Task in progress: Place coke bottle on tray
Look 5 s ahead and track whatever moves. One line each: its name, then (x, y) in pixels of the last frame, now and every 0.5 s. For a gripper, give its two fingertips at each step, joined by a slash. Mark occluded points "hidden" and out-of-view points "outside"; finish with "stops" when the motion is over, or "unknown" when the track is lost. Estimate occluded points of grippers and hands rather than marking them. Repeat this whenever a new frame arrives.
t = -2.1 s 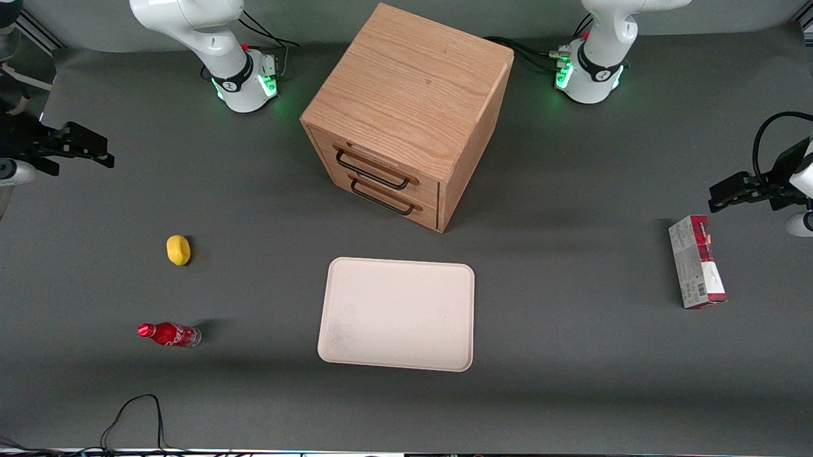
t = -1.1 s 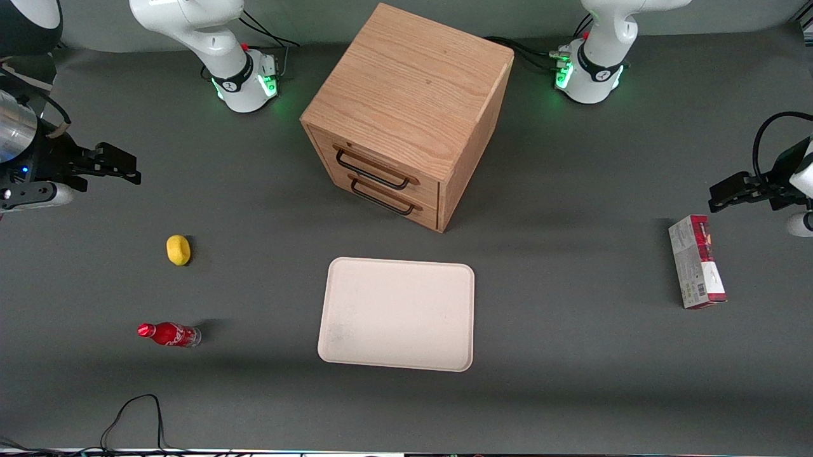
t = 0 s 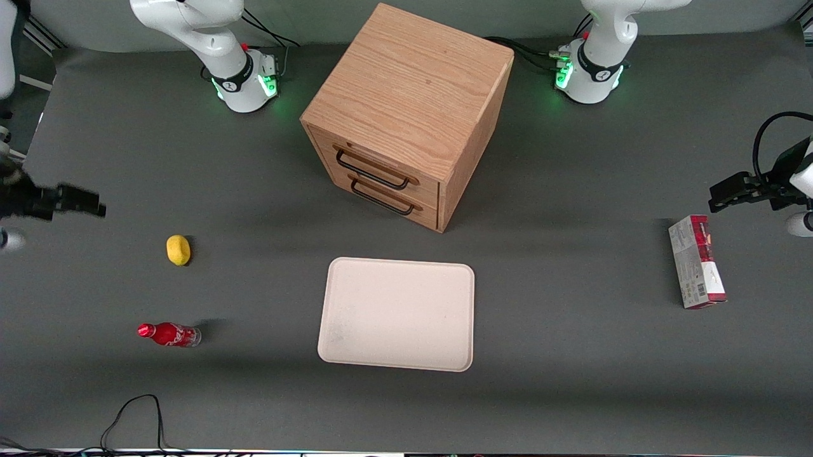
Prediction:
red coke bottle: (171, 334) (171, 334) (171, 334) (171, 334) (171, 334) (171, 334) (167, 317) (158, 280) (148, 243) (179, 234) (271, 269)
gripper: (56, 214)/(105, 210) (106, 315)/(148, 311) (119, 327)/(160, 324) (128, 332)/(167, 327) (130, 335)/(170, 331) (142, 334)/(160, 331) (146, 333)/(159, 331) (118, 298)/(133, 296) (91, 231)/(106, 227) (133, 215)/(149, 212) (244, 258)/(259, 260)

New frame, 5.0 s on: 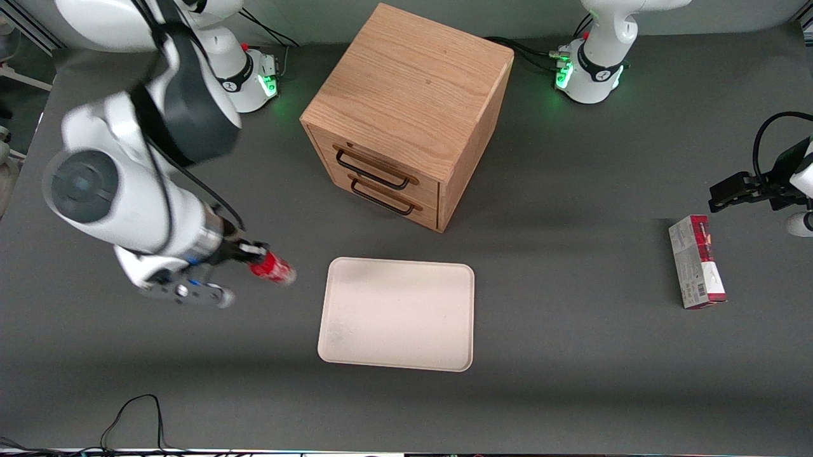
red coke bottle: (271, 268) (329, 323) (333, 330) stops
gripper: (243, 257)/(258, 259) (308, 312)/(321, 315) (316, 320)/(329, 323) (314, 321)/(333, 325) (308, 317)/(347, 323) (308, 318)/(346, 323) (301, 311)/(340, 317) (241, 280)/(285, 281) (159, 213)/(206, 206) (105, 170)/(152, 160) (92, 166)/(139, 157)

